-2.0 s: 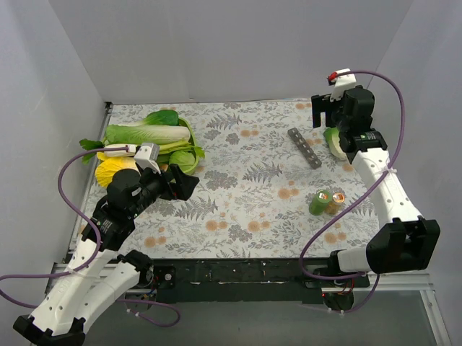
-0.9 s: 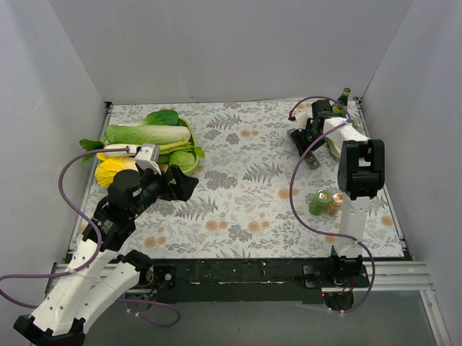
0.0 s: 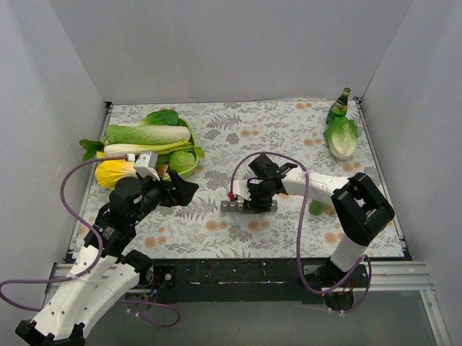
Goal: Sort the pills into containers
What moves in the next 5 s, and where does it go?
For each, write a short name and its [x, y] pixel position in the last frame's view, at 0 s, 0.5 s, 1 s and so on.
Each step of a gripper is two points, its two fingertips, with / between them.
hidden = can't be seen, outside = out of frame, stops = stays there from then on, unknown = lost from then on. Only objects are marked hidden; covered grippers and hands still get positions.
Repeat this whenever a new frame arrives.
robot's left gripper: [175, 183]/[198, 184] [194, 207]/[209, 201] [208, 215]/[216, 210] [215, 212]/[222, 208] [219, 210]/[225, 206] [222, 208]/[227, 205] stops
robot's right gripper: [255, 212]/[254, 201] [257, 217]/[252, 195] [237, 214]/[231, 194] [236, 213]/[232, 196] [236, 213]/[233, 200] stops

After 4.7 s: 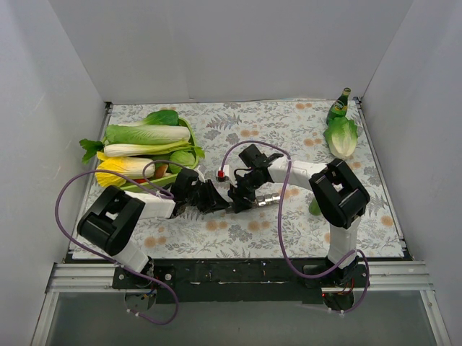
robot's left gripper: [224, 208]/[228, 206] [225, 208]/[228, 206] [220, 211]/[229, 207] [209, 213]/[224, 207] [201, 202]/[220, 198] [201, 188]/[219, 202] [210, 197]/[220, 221] [220, 205]/[226, 227] [231, 199]/[237, 220] [236, 199]/[241, 217] [237, 202]/[241, 212]
robot's right gripper: [235, 211]/[235, 201] [236, 211]/[236, 202] [236, 211]/[235, 196] [245, 200]/[242, 181] [261, 213]/[254, 191] [266, 211]/[258, 190] [264, 208]/[259, 194] [262, 208]/[258, 198] stops

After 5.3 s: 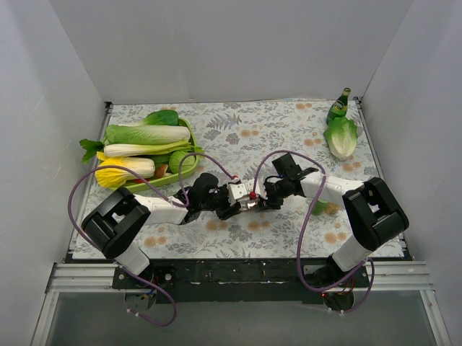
robot's left gripper: [238, 203]/[241, 212] [237, 206]/[240, 215] [234, 204]/[238, 211] [228, 185]/[238, 196] [224, 201]/[232, 219] [227, 201]/[234, 219] [228, 197]/[236, 212] [227, 192]/[236, 204] [222, 188]/[233, 198] [221, 180]/[235, 190] [213, 176]/[229, 183]
robot's right gripper: [261, 209]/[258, 198] [260, 210]/[258, 200] [258, 210]/[256, 199] [258, 210]/[256, 199] [258, 210]/[256, 199] [258, 210]/[256, 199] [258, 210]/[256, 199] [258, 210]/[256, 199] [258, 210]/[256, 199] [260, 214]/[256, 196] [252, 206]/[250, 194]

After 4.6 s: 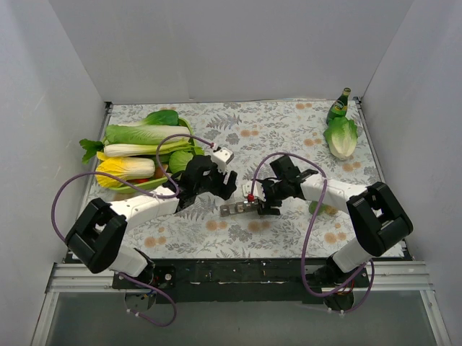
green pill bottle: [320, 203] [320, 203] [320, 203] [320, 203] [320, 203] [320, 203] [320, 203] [320, 203] [318, 203] [314, 203] [309, 203]
robot's left gripper: [220, 177]/[236, 187] [210, 180]/[227, 187] [206, 201]/[220, 204] [206, 204]/[220, 208] [204, 202]/[219, 205] [201, 200]/[217, 203] [190, 179]/[212, 184] [191, 175]/[213, 184] [198, 184]/[218, 196] [199, 185]/[218, 197] [204, 192]/[221, 205]
robot's right gripper: [260, 214]/[256, 196] [245, 203]/[244, 198] [241, 207]/[241, 207] [240, 206]/[240, 206] [238, 203]/[238, 203] [238, 205]/[238, 205] [259, 184]/[258, 169] [333, 178]/[346, 158] [323, 208]/[327, 186] [319, 206]/[320, 184] [319, 207]/[319, 194]

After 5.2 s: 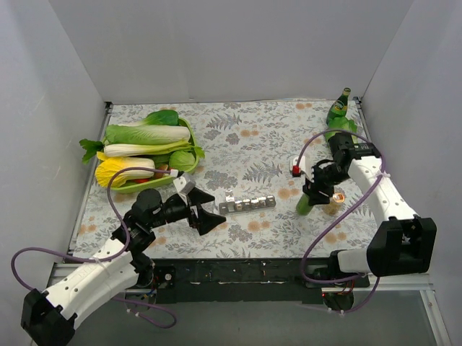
green pill bottle: [307, 203] [266, 207] [253, 203] [251, 206] [250, 211] [248, 209] [246, 208] [244, 208] [245, 210] [247, 206] [244, 216]
robot's left gripper: [215, 198]/[226, 218] [237, 200]/[246, 225] [251, 196]/[262, 218] [253, 205]/[258, 218] [251, 211]/[254, 225] [244, 217]/[248, 230] [245, 210]/[250, 223] [246, 209]/[251, 221] [241, 209]/[250, 231] [247, 207]/[255, 222] [247, 217]/[251, 229]
robot's right gripper: [307, 204]/[307, 191] [266, 209]/[264, 197] [258, 200]/[256, 189] [261, 209]/[257, 196] [263, 217]/[254, 202] [260, 208]/[254, 188] [256, 210]/[255, 198] [252, 206]/[251, 199] [252, 206]/[249, 197] [251, 206]/[249, 196] [253, 218]/[247, 205]

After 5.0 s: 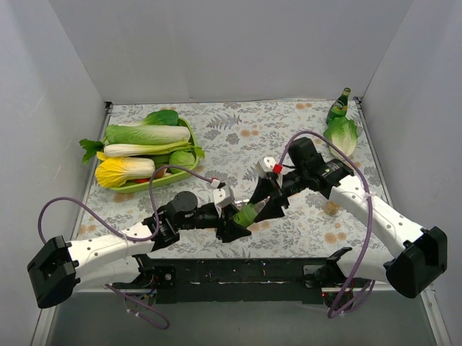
green pill bottle: [244, 216] [242, 221] [237, 215] [235, 214] [235, 218] [236, 223] [235, 221] [235, 221] [235, 223] [236, 228] [236, 230]
robot's left gripper: [247, 218]/[251, 231] [245, 226]/[247, 239] [237, 217]/[241, 230] [236, 214]/[241, 227] [237, 219]/[241, 232] [238, 224]/[241, 238] [237, 223]/[240, 237] [237, 222]/[240, 236] [237, 224]/[240, 237] [236, 229]/[238, 243] [238, 229]/[240, 243]
robot's right gripper: [253, 220]/[247, 206] [257, 235]/[244, 212] [247, 225]/[247, 203] [237, 212]/[240, 206] [242, 221]/[236, 207] [250, 234]/[233, 210] [241, 219]/[240, 202] [239, 219]/[242, 210] [240, 224]/[239, 213] [246, 233]/[236, 220] [249, 233]/[238, 223]

